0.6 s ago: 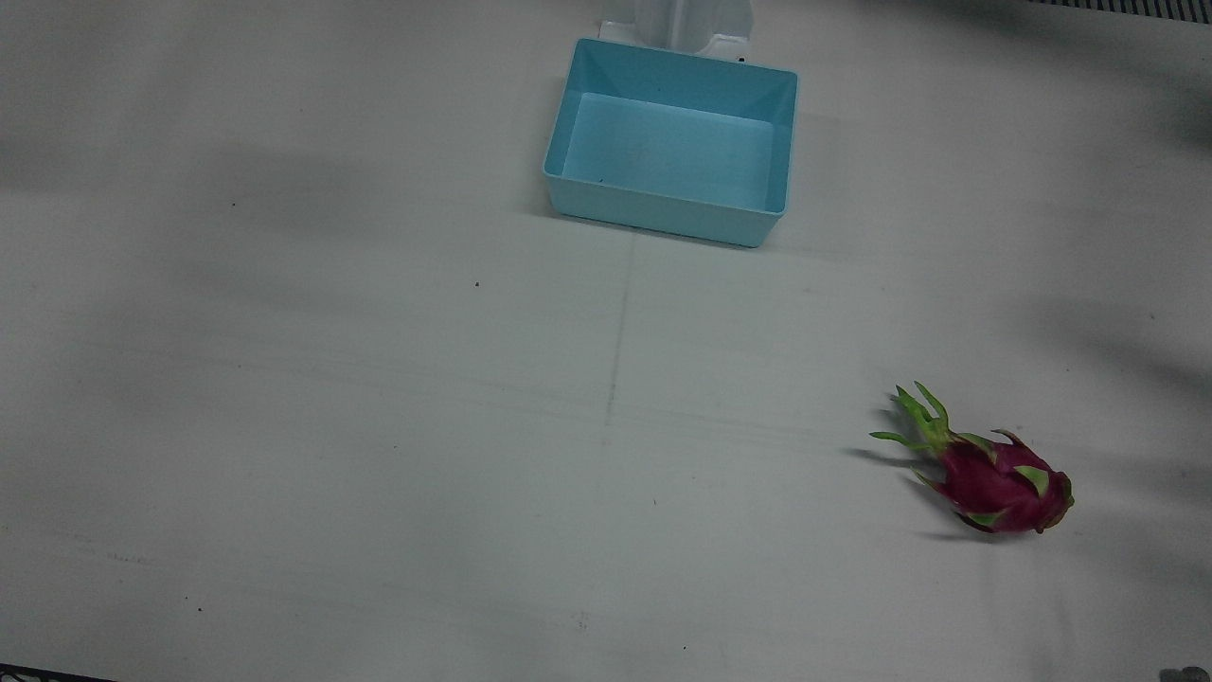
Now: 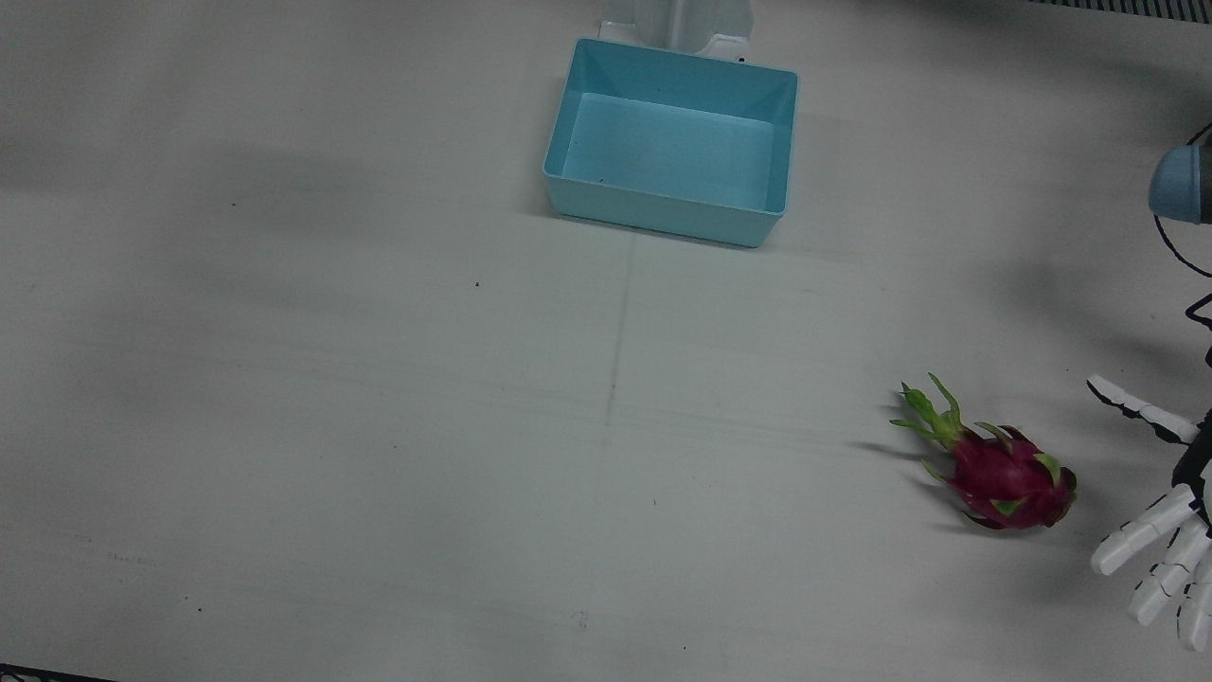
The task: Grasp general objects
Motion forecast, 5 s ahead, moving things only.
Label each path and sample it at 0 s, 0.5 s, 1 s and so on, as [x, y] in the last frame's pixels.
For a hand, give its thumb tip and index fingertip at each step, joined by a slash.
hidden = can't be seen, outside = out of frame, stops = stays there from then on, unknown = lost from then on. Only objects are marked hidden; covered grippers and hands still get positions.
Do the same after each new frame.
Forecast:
pink dragon fruit: [998, 468] [998, 468] [998, 468] [998, 467] [999, 467] [996, 464] [958, 448] [883, 372] [791, 269] [699, 166] [680, 118]
white robot hand: [1091, 381]/[1096, 565] [1057, 391]/[1048, 560] [1024, 401]/[1000, 555] [1009, 406]/[983, 546] [1009, 408]/[991, 534] [1005, 408]/[992, 520] [965, 402]/[937, 498] [897, 333]/[855, 423] [816, 238]/[761, 324] [735, 142]/[666, 226] [720, 94]/[646, 182]

